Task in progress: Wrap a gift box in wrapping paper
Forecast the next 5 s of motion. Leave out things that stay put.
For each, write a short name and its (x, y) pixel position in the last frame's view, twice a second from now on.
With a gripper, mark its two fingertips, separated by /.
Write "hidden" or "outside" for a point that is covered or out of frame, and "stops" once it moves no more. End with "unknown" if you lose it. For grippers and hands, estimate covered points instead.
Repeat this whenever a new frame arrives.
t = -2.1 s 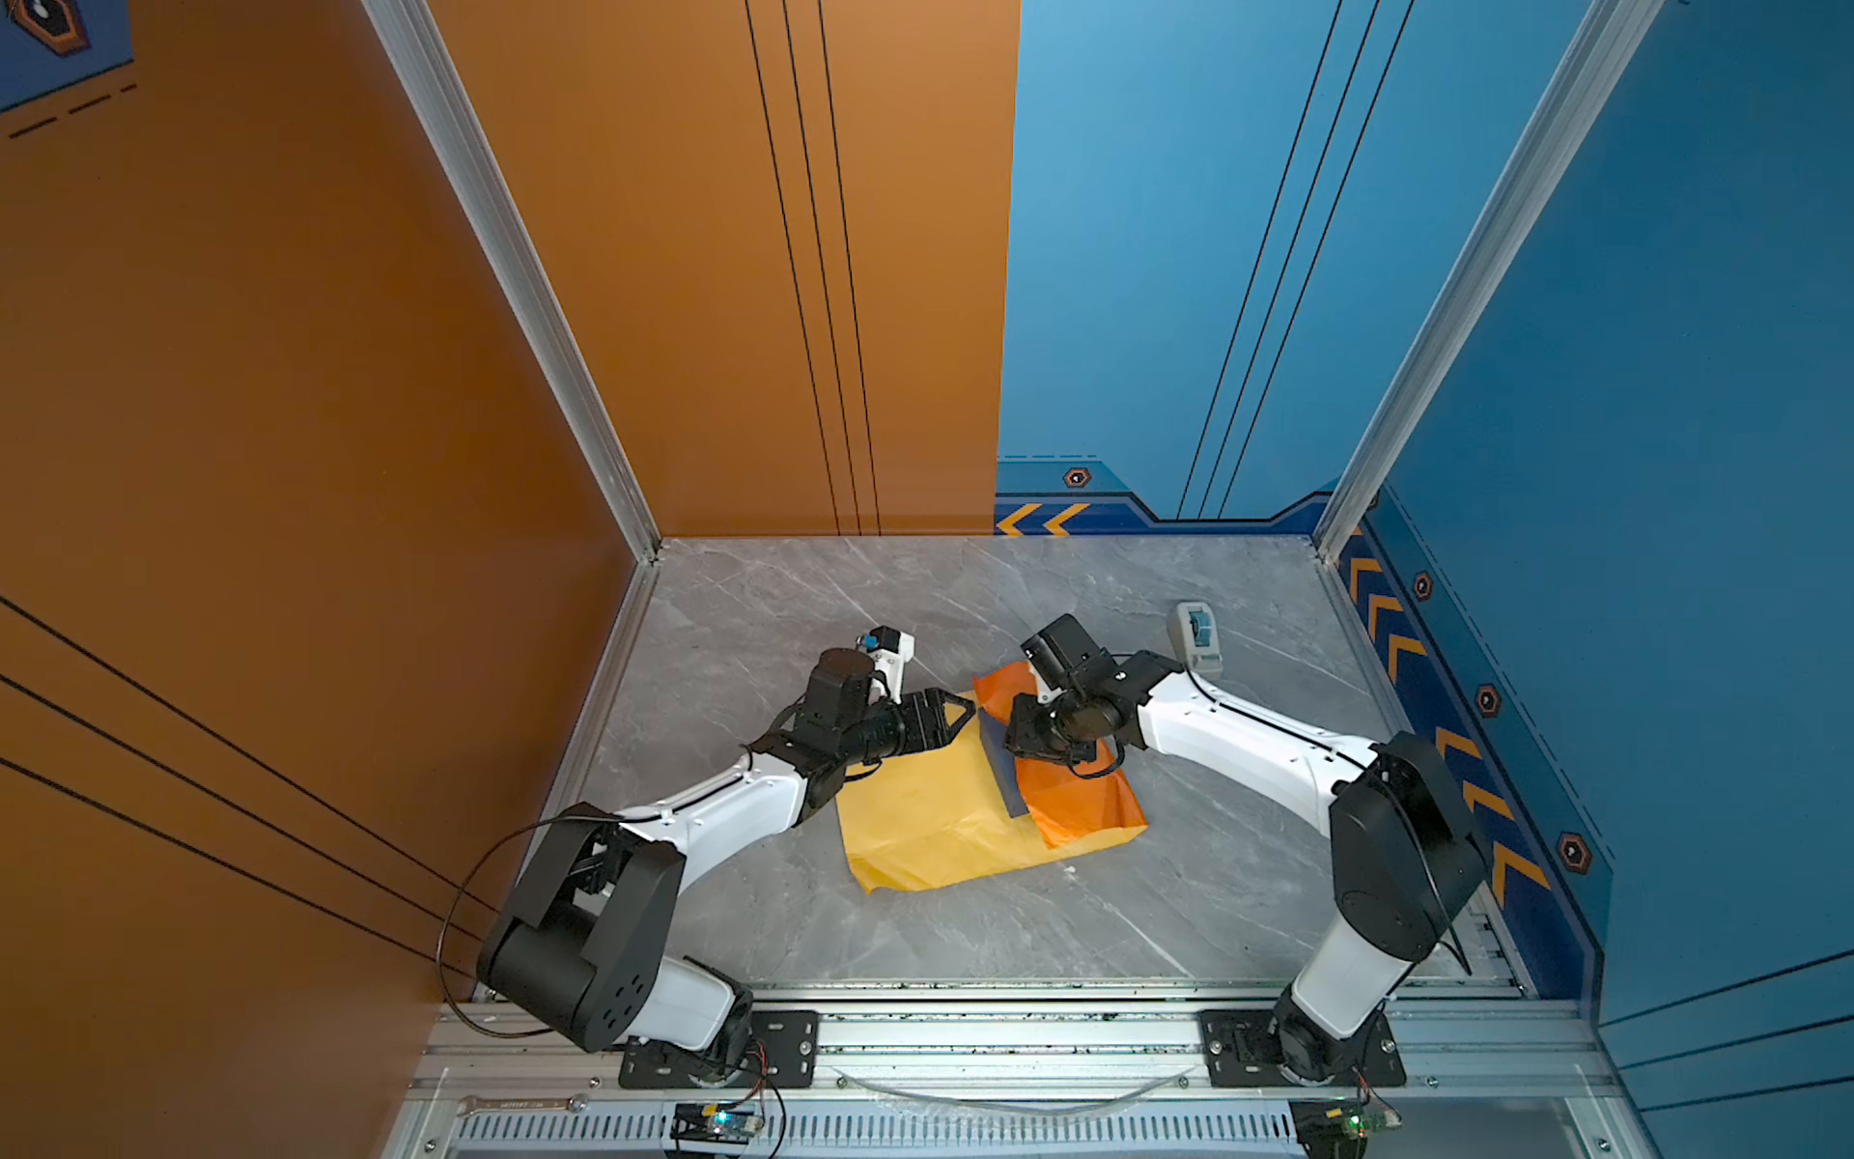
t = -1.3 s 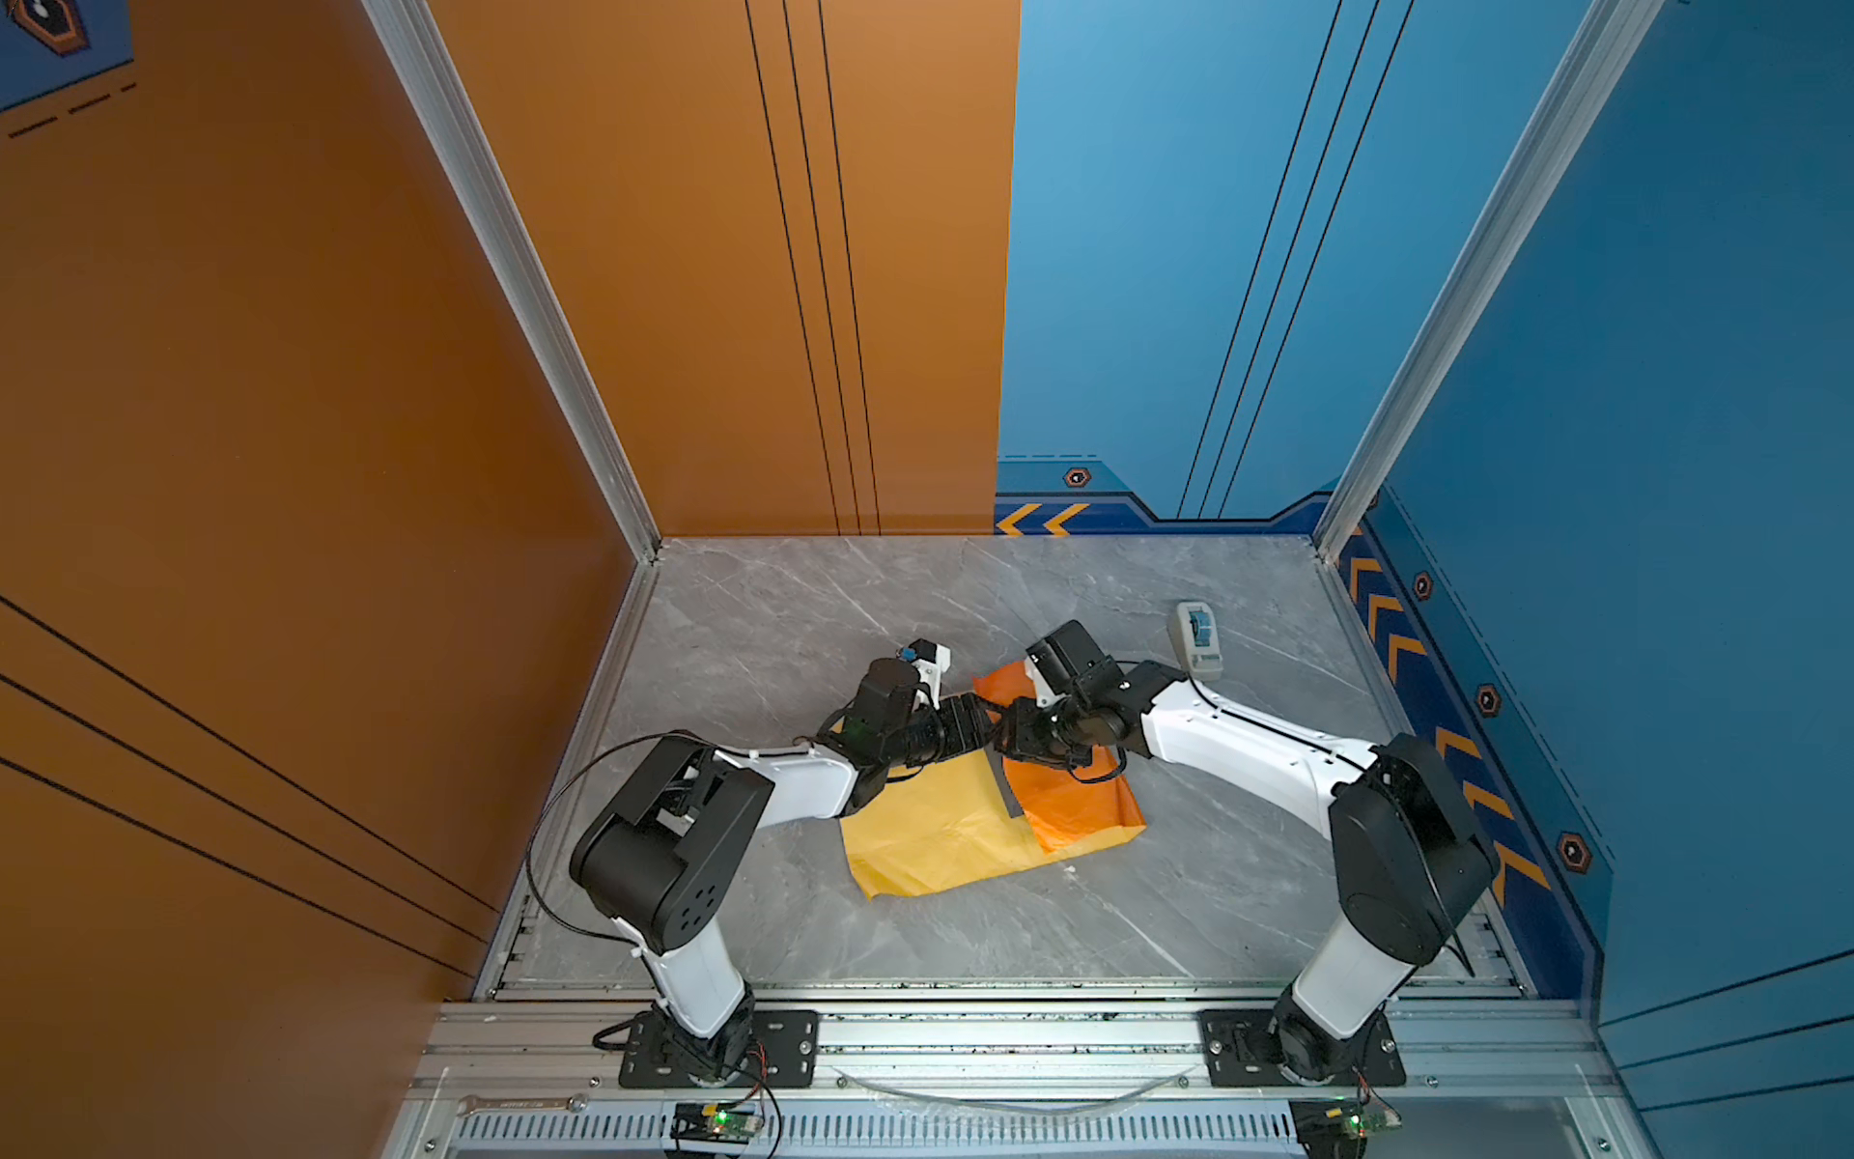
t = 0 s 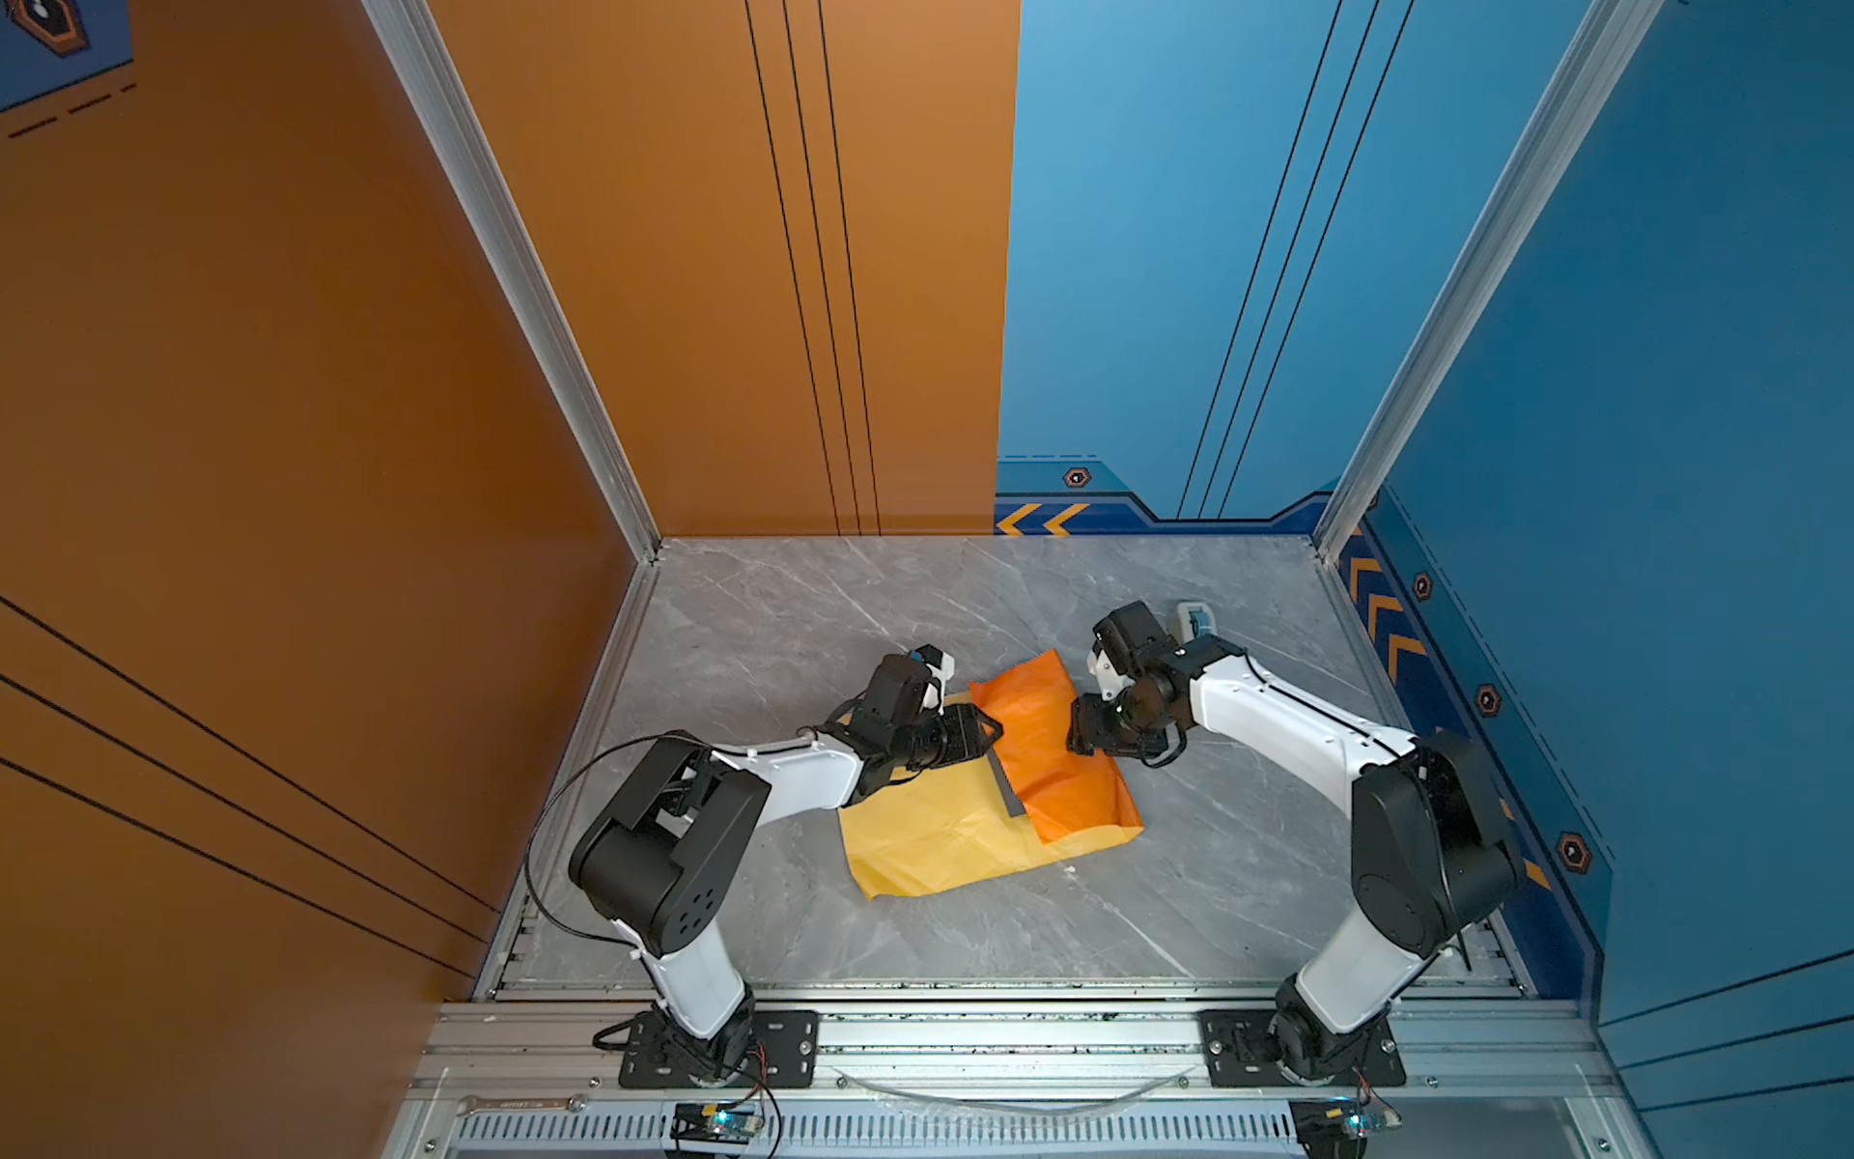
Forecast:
robot's left gripper: (977, 737)/(1002, 730) (984, 747)/(1011, 739) (995, 732)/(1010, 729) (998, 724)/(1015, 721) (989, 730)/(1021, 723) (993, 733)/(1011, 728) (997, 730)/(1010, 726) (985, 730)/(1007, 725) (835, 786)/(872, 760) (843, 825)/(870, 797) (859, 787)/(872, 775)

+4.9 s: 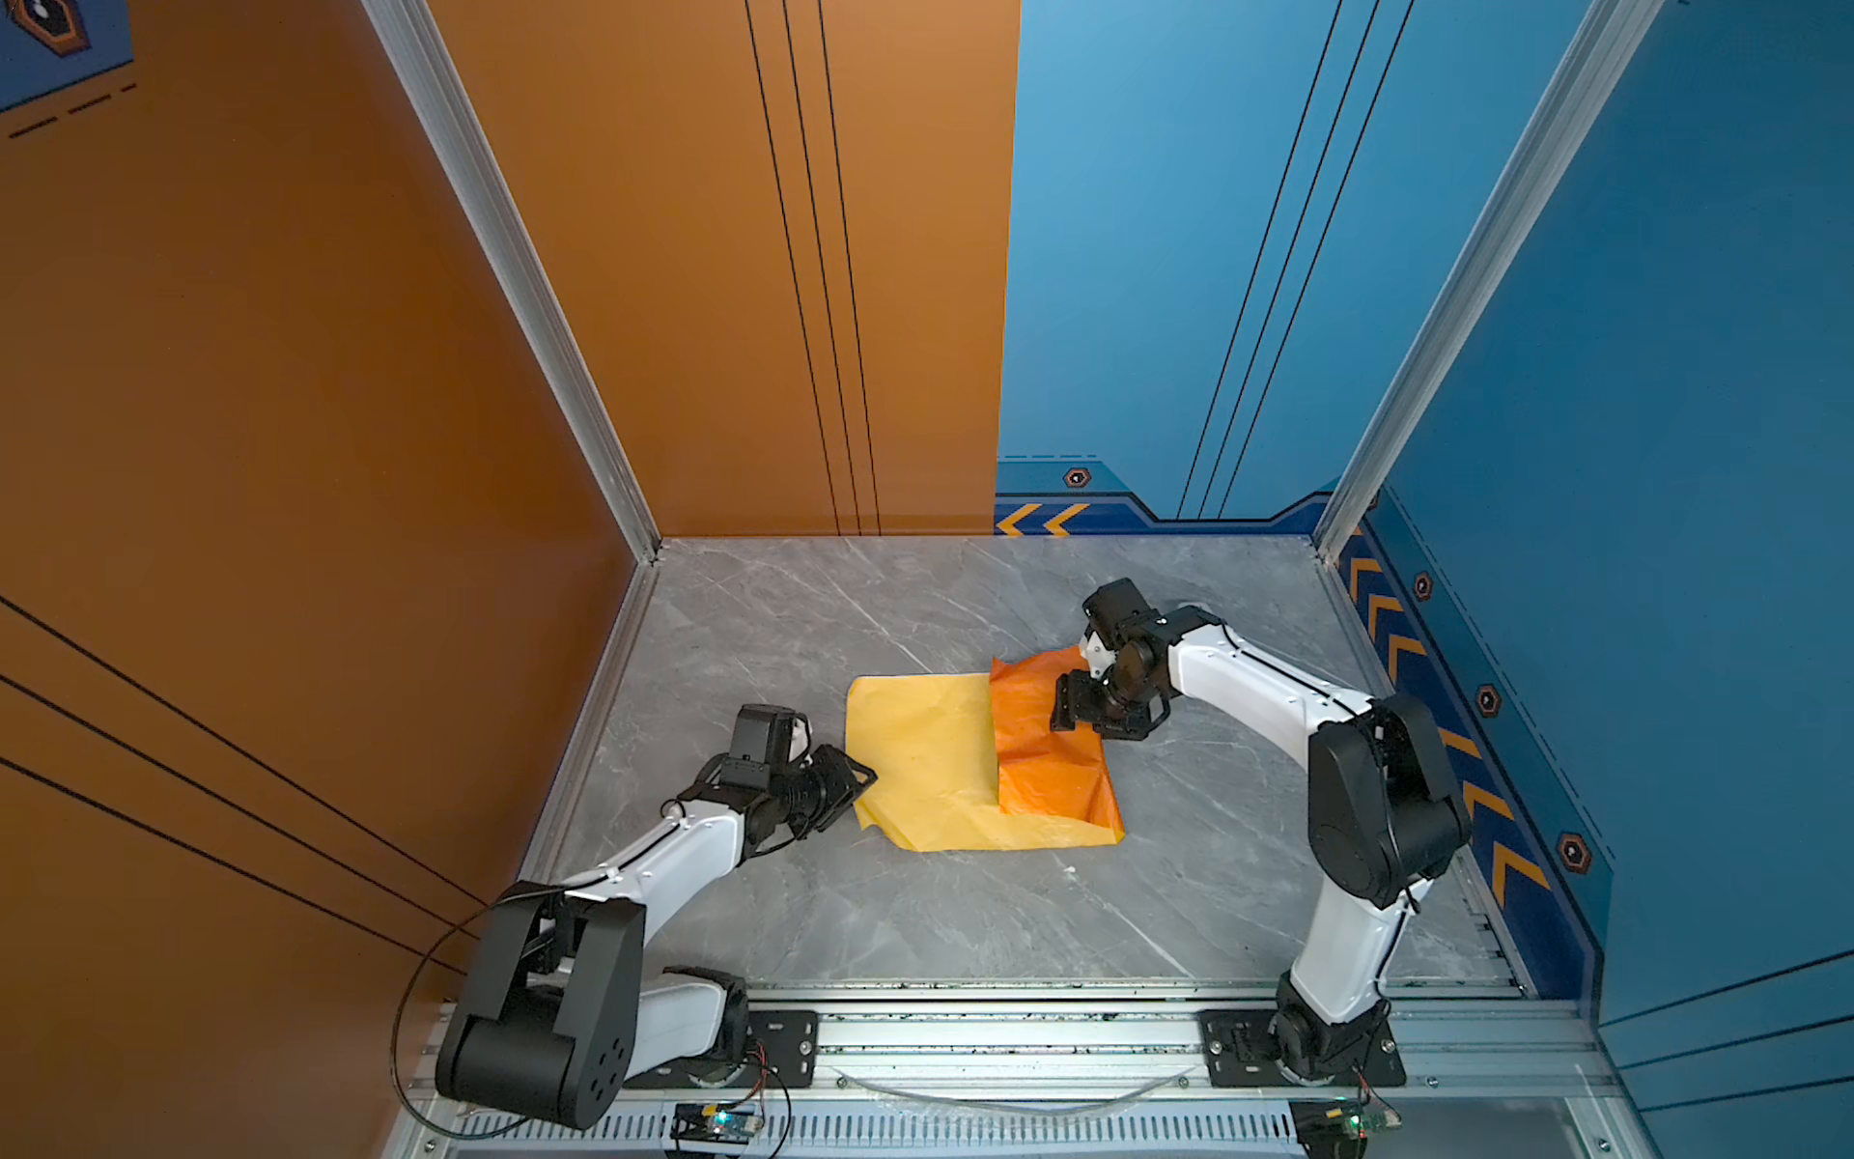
orange and yellow wrapping paper: (985, 756) (1002, 755) (1020, 753) (1047, 748) stops
robot's left gripper: (858, 793)/(874, 776) (865, 787)/(866, 787) (954, 741)/(954, 741) (1043, 758)/(1043, 758) (1061, 754)/(1062, 754) (1054, 757)/(1054, 757) (1051, 759)/(1052, 759) (1051, 757)/(1051, 757) (1057, 768)/(1058, 768) (1031, 723)/(1055, 723) (952, 733)/(983, 723)

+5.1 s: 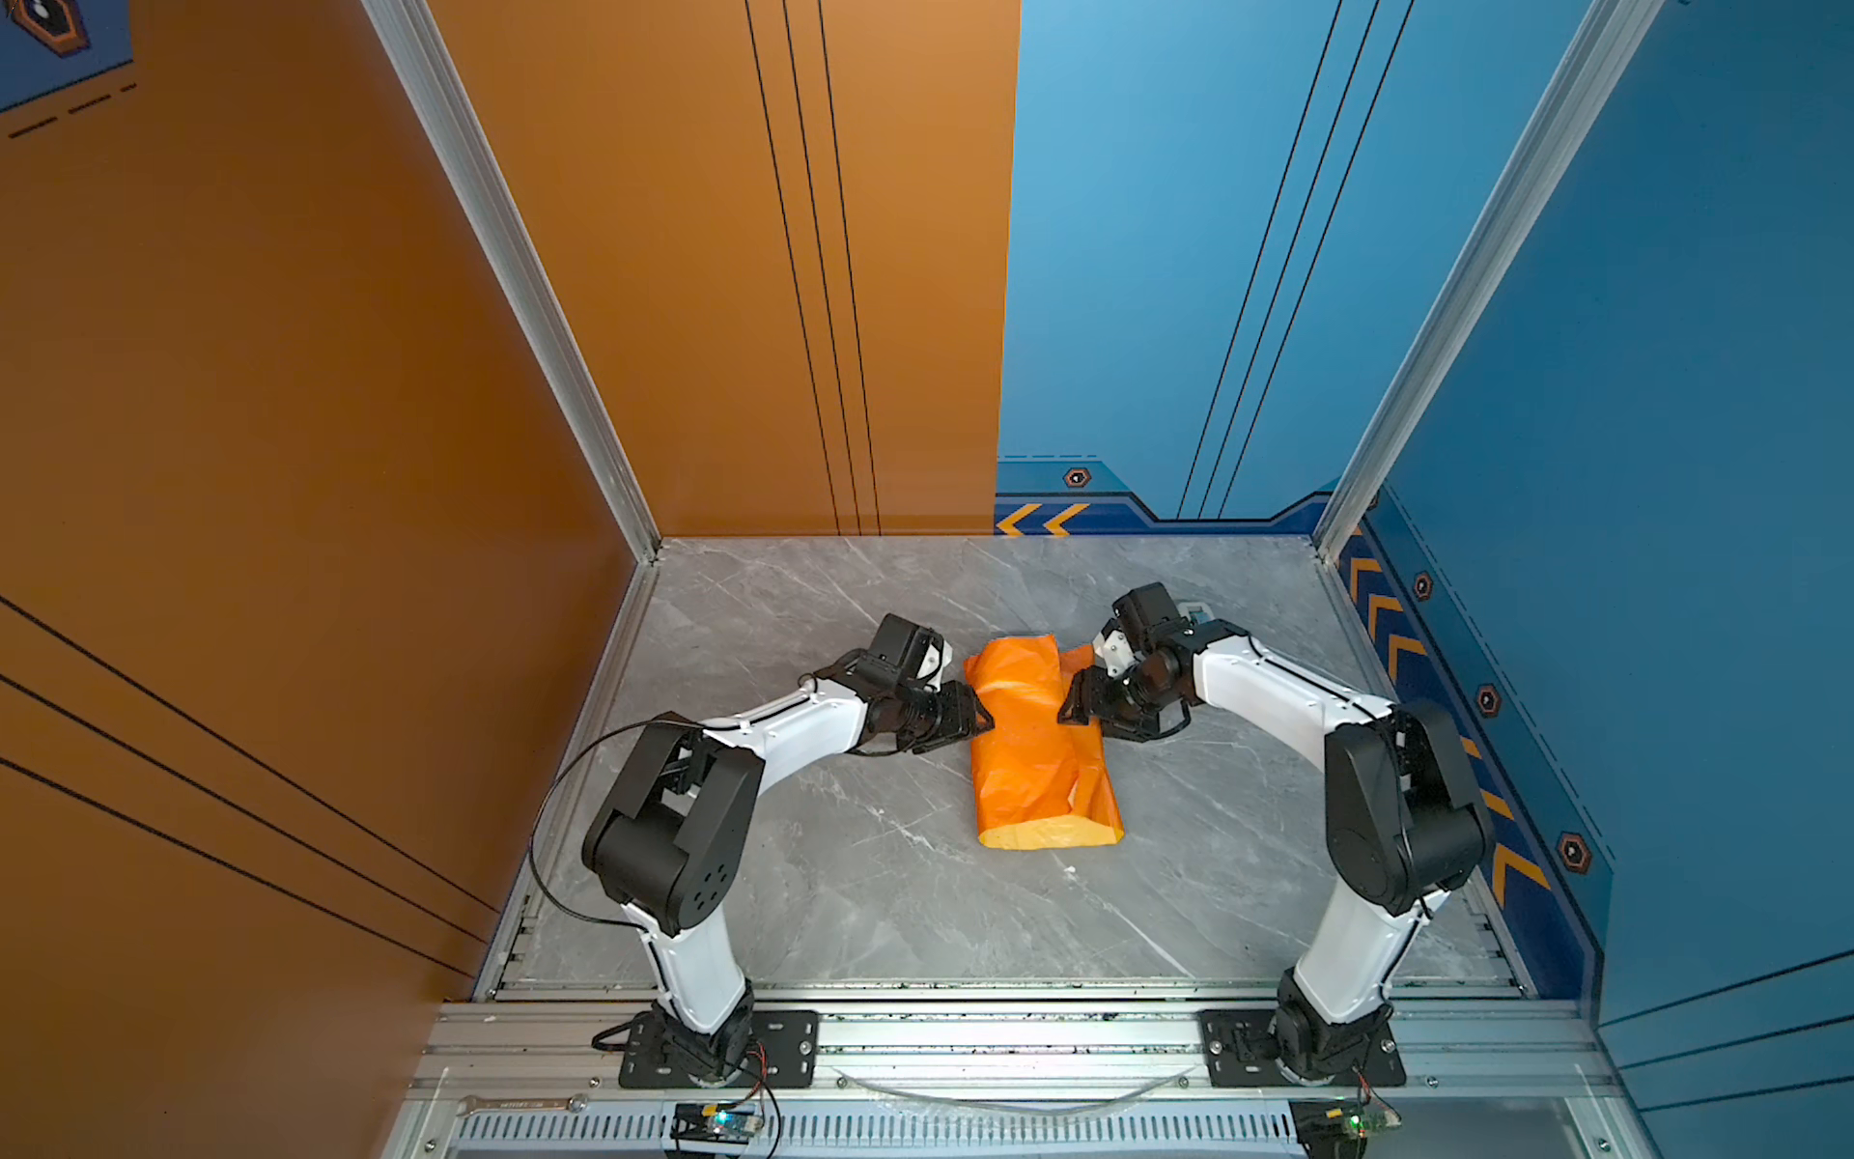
robot's left gripper: (961, 734)/(993, 724) (987, 725)/(1017, 717) (995, 727)/(1027, 722) (980, 730)/(1016, 725) (997, 723)/(1023, 720) (995, 722)/(1023, 719) (979, 712)/(1012, 707) stops

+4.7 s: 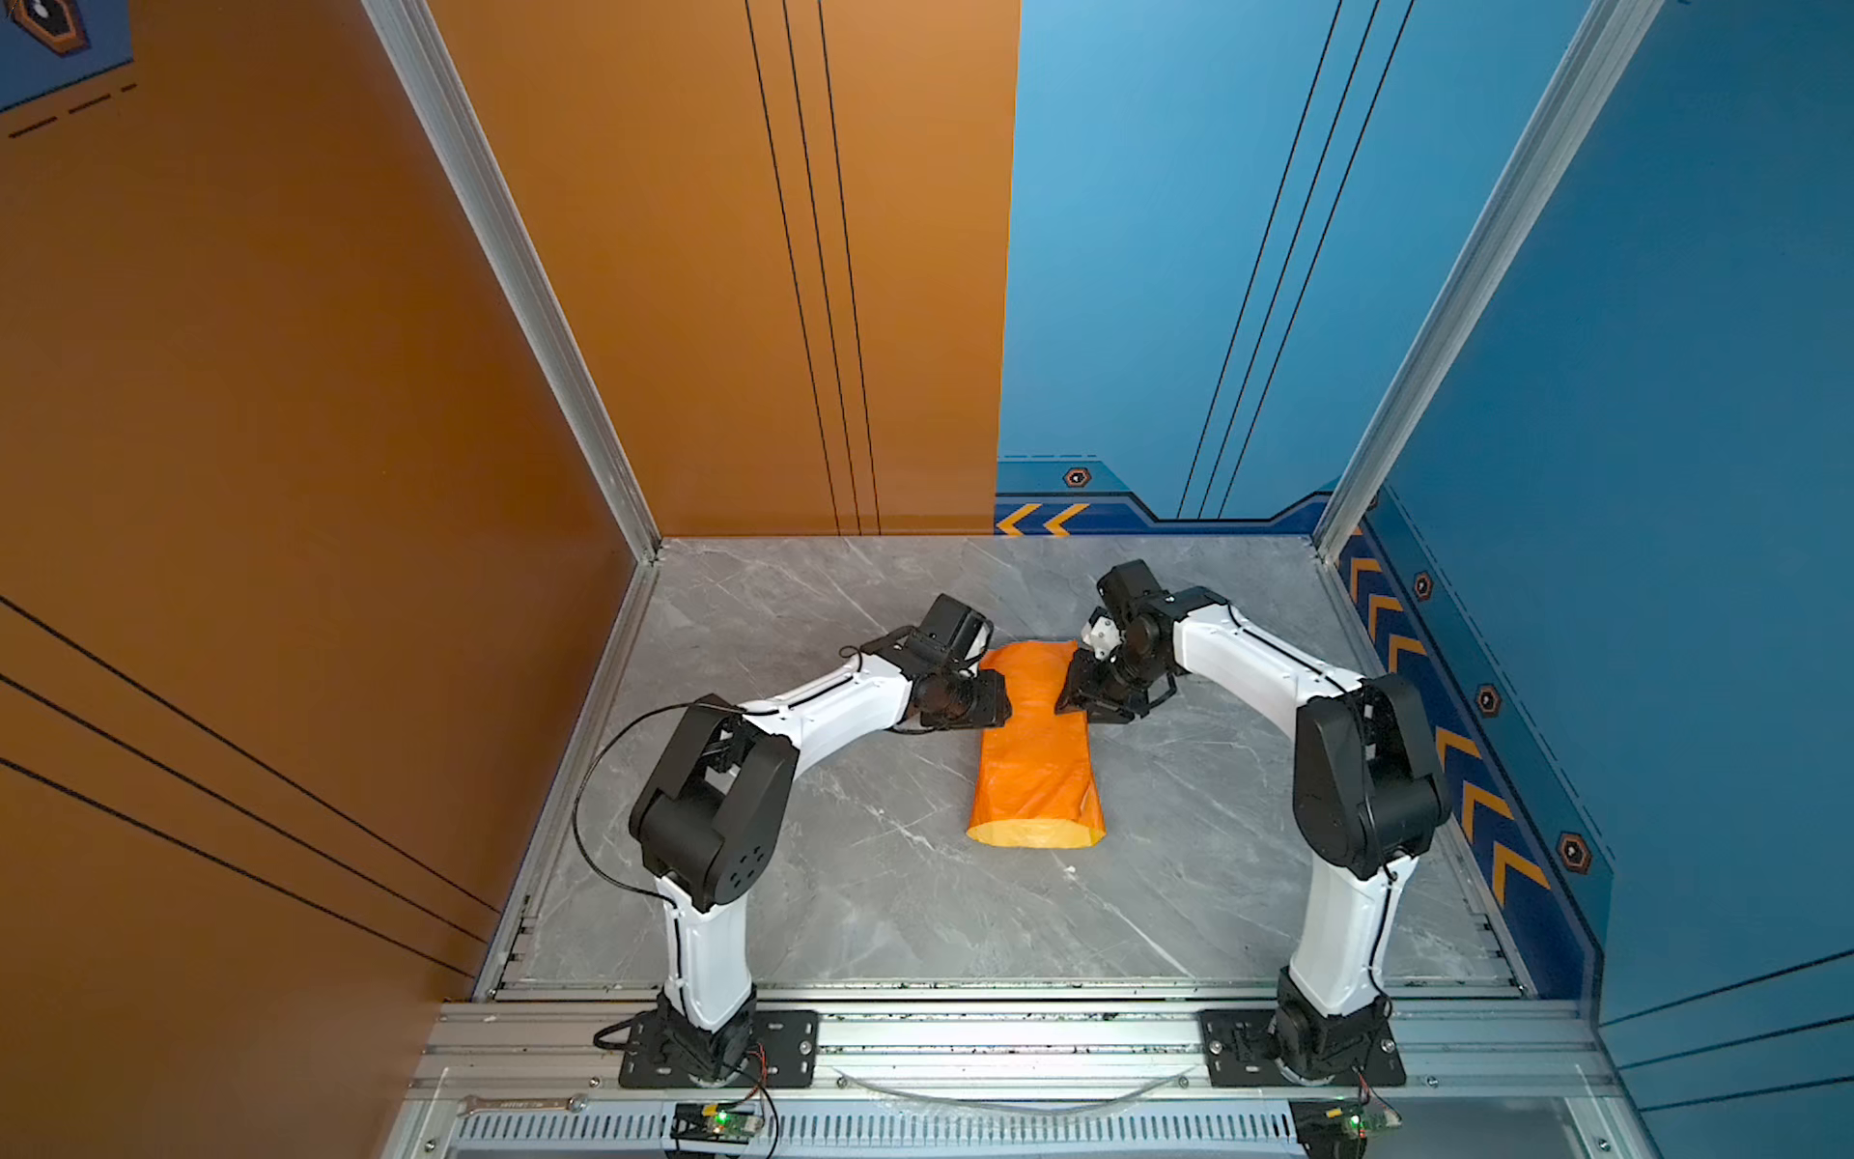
robot's left gripper: (977, 714)/(1010, 712) (987, 715)/(1008, 712) (985, 714)/(1010, 710) (1023, 666)/(1033, 665) (1055, 712)/(1060, 712) stops
robot's right gripper: (1057, 710)/(1082, 718) (1052, 706)/(1093, 719) (1069, 721)/(1095, 729) (1068, 721)/(1088, 727) (1068, 719)/(1090, 727) (1089, 695)/(1129, 710) (1059, 760)/(1096, 772) (1060, 793)/(1106, 809) (1059, 802)/(1103, 815) (1076, 803)/(1089, 806) (1068, 803)/(1104, 810)

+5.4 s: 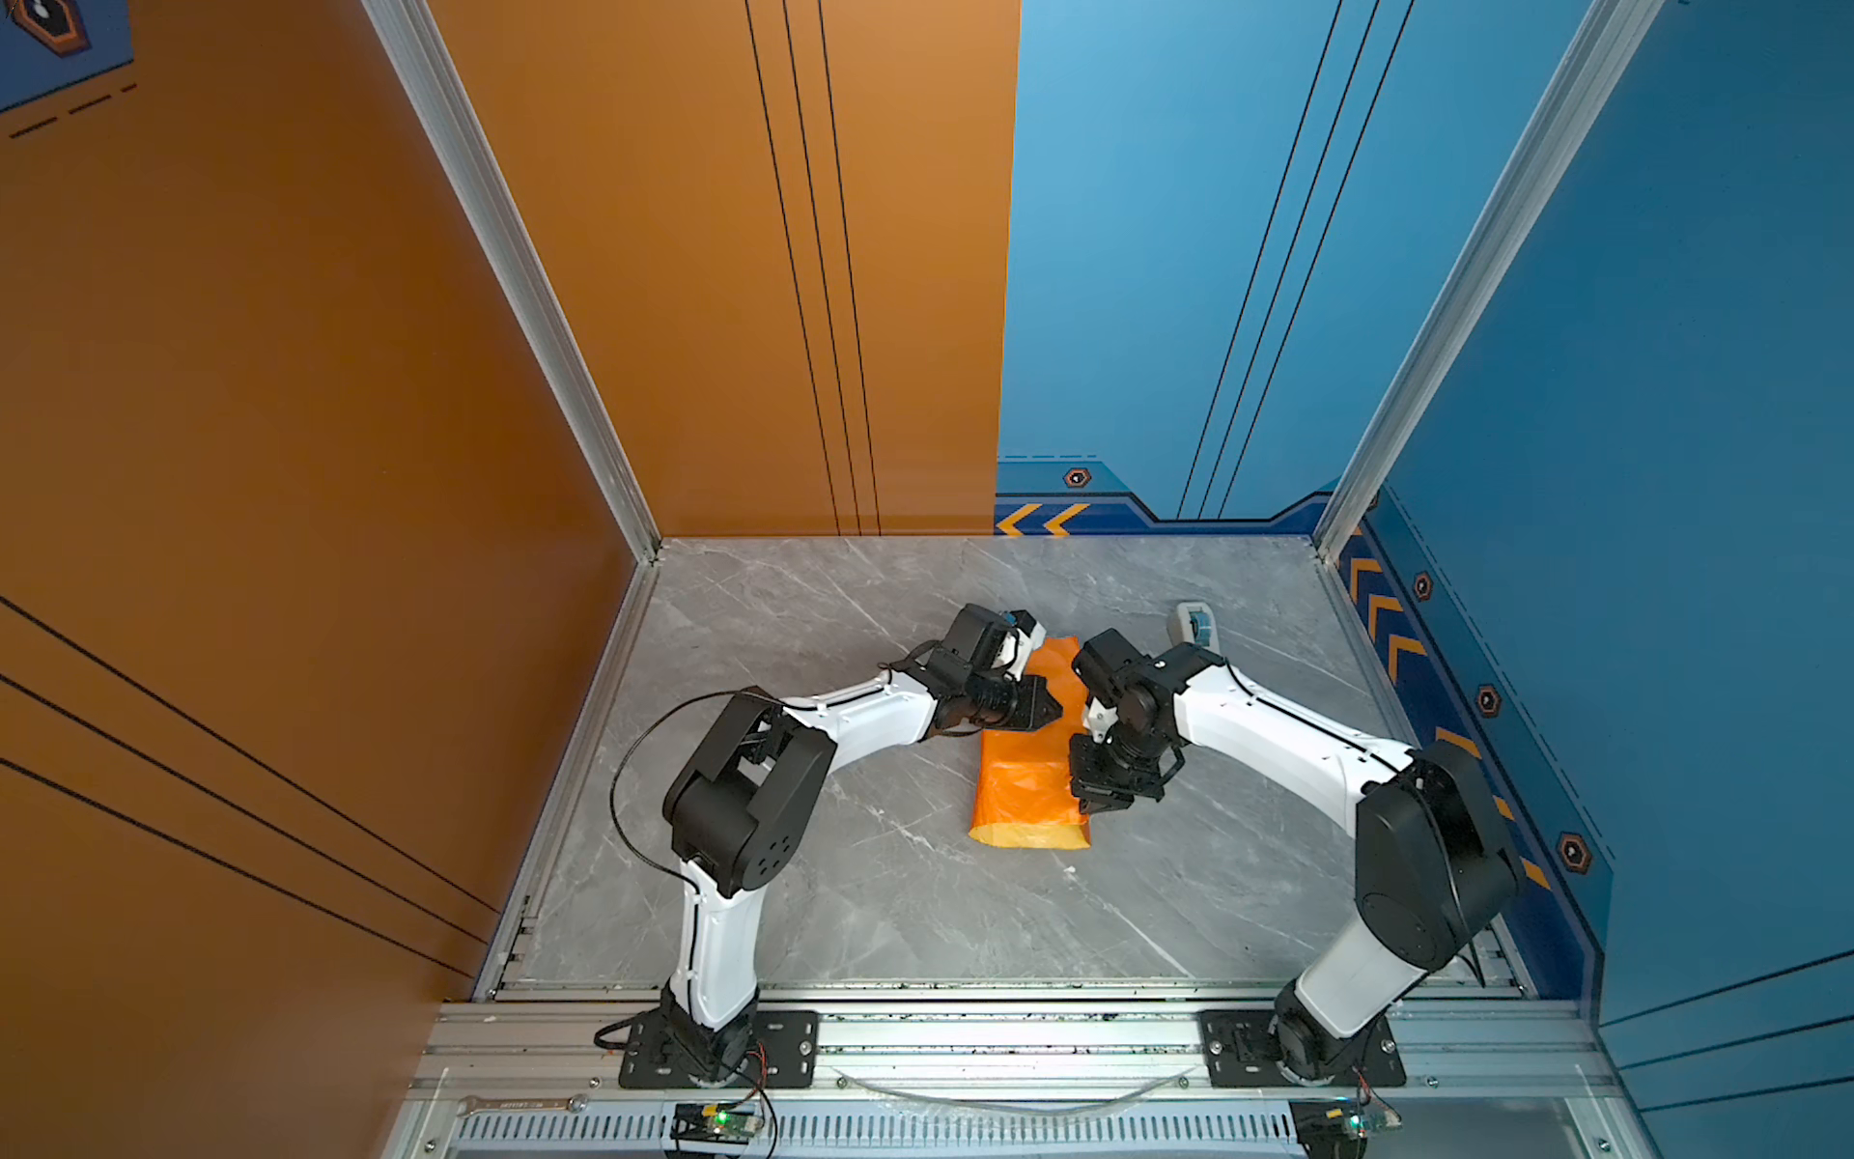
robot's right gripper: (1082, 809)/(1084, 809) (1073, 710)/(1123, 725) (1045, 666)/(1090, 680) (1052, 669)/(1079, 676) (1068, 688)/(1112, 704) (1069, 711)/(1086, 718) (1072, 710)/(1086, 716) (1071, 702)/(1102, 713) (1206, 618)/(1234, 635) (1209, 635)/(1228, 648) (1203, 628)/(1214, 637)

